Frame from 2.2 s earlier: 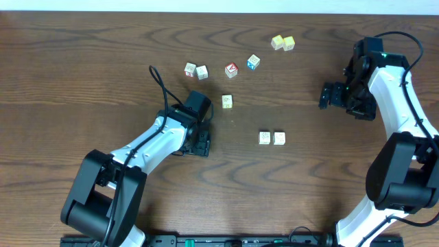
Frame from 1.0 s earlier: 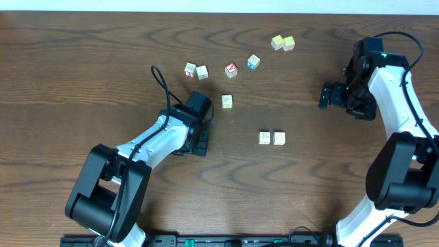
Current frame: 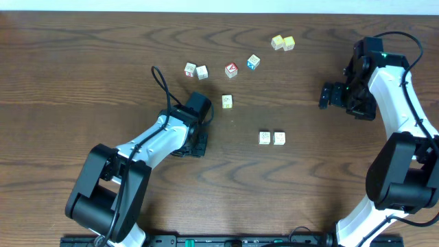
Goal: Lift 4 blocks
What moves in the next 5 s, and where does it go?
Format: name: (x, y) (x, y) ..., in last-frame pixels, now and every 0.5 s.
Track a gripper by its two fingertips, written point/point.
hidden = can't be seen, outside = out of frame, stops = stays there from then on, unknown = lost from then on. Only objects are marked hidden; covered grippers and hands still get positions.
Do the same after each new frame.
robot's left gripper: (186, 149)/(195, 151) (197, 149)/(207, 150) (215, 140)/(224, 139) (234, 138)/(243, 138) (234, 137)/(243, 137) (233, 135)/(243, 135) (230, 145)/(240, 146) (233, 145)/(242, 146) (238, 139)/(247, 140) (245, 140)/(254, 142) (242, 138)/(251, 140)

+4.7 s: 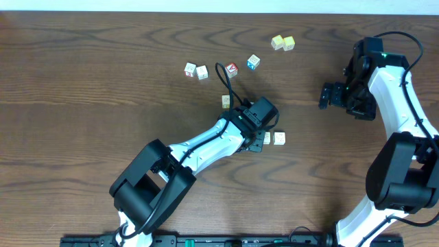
robot's left gripper: (243, 138)/(253, 140) (242, 138)/(251, 140) (238, 140)/(251, 142) (229, 141)/(243, 143) (227, 131)/(243, 132) (233, 129)/(248, 128) (231, 131)/(246, 129) (234, 133)/(249, 132) (235, 132)/(250, 133) (235, 134)/(249, 136) (237, 135)/(247, 136)

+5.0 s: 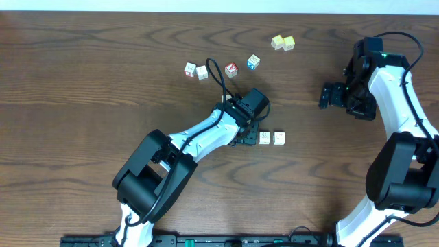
robot's left gripper: (237, 135)/(247, 136) (239, 139)/(248, 141) (246, 138)/(255, 140) (245, 137)/(256, 139) (245, 138)/(256, 139) (245, 138)/(257, 139) (245, 138)/(257, 139) (244, 139)/(259, 139) (235, 138)/(250, 137) (229, 118)/(244, 117) (225, 124)/(228, 124)

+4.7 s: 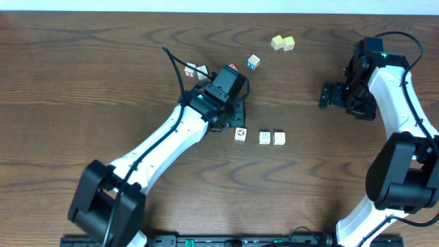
white block with red ball picture: (241, 134) (241, 135) (241, 135) (244, 135) (247, 136) (248, 137) stops
robot's left gripper: (229, 116)/(238, 116) (225, 127)/(227, 127) (233, 130)/(235, 130) (236, 132)/(238, 132) (238, 134)/(240, 134) (240, 135)/(242, 136) (242, 137)/(244, 137) (243, 137)/(244, 137) (219, 131)/(235, 130) (200, 98)/(227, 96) (190, 87)/(220, 91)

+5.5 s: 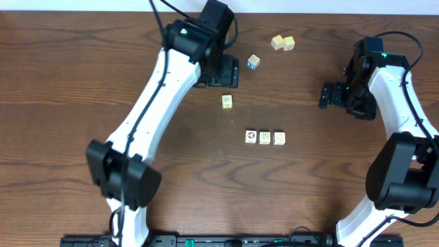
cream block with yellow side: (227, 102) (227, 102) (227, 102) (227, 102) (227, 102) (227, 102) (227, 102) (226, 102) (226, 103) (224, 113) (220, 127)
robot's left gripper: (202, 79)/(231, 80) (209, 97)/(233, 96) (219, 97)/(243, 97) (215, 97)/(237, 98) (219, 99)/(233, 99) (218, 102)/(232, 102) (220, 100)/(233, 100) (220, 101)/(232, 102) (221, 101)/(230, 102) (219, 108)/(227, 108) (215, 130)/(224, 131)

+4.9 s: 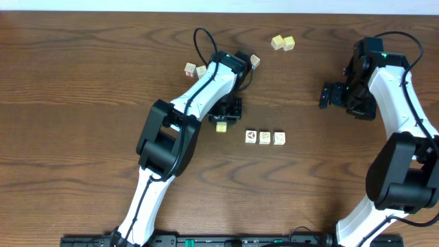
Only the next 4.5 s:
cream block with yellow side: (222, 126) (211, 131) (201, 136) (178, 121) (179, 134) hidden hidden (213, 104) (213, 104) hidden
robot's left gripper: (217, 126)/(225, 127) (215, 140)/(224, 141) (201, 140)/(209, 141) (175, 124)/(184, 123) (174, 137)/(184, 136) (197, 121)/(206, 117) (210, 125)/(222, 123) (198, 99)/(214, 97) (203, 84)/(219, 93) (204, 92)/(214, 105)

